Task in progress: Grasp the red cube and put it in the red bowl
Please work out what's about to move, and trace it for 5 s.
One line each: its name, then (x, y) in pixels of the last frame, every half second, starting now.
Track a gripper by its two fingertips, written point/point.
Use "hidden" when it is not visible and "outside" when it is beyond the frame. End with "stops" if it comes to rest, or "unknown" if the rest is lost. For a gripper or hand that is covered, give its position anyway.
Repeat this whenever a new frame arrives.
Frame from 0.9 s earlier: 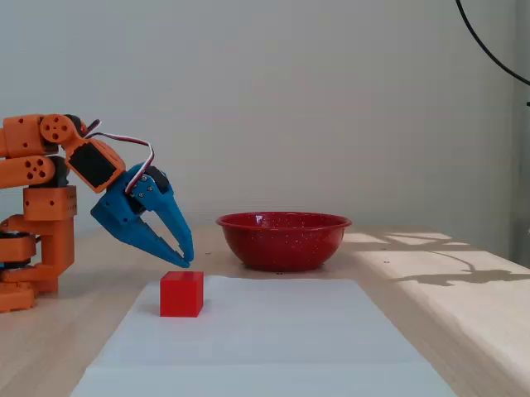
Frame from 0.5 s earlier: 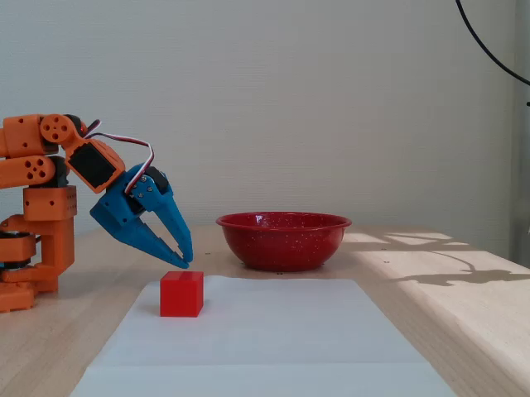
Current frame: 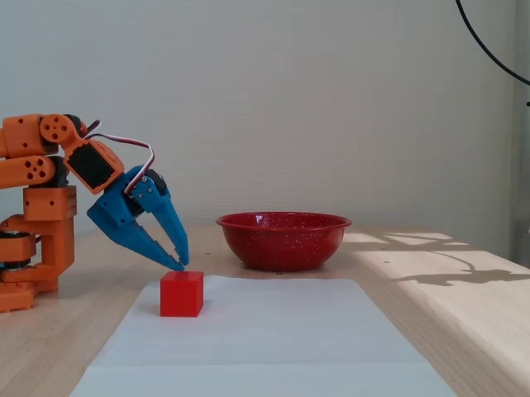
red cube: (181, 294) (181, 294) (181, 294) (181, 294) (181, 294) (181, 294) (181, 294) (181, 294) (173, 292) (178, 251) (217, 161)
blue gripper: (182, 270)/(186, 264) (148, 245)/(154, 239) (142, 203)/(157, 197) (109, 230)/(185, 222) (118, 245)/(232, 211) (127, 271)/(250, 233) (140, 296)/(264, 255) (142, 307)/(242, 288) (141, 309)/(210, 309) (156, 265)/(200, 271) (199, 179)/(241, 175)

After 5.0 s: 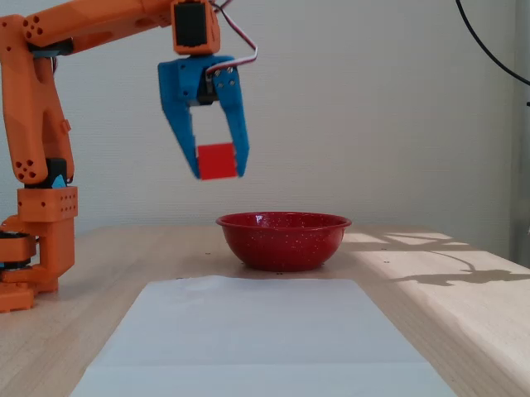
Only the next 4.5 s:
red cube: (217, 161) (244, 151) (272, 189) (291, 236) hidden hidden hidden hidden hidden hidden
blue gripper: (199, 179)/(241, 175) (229, 167)/(264, 161) (263, 206)/(291, 195) (263, 217)/(293, 199) (252, 189)/(257, 185) (227, 197)/(232, 191) (202, 205)/(206, 198) (207, 225)/(211, 217) (203, 251)/(207, 243) (185, 270)/(190, 263)

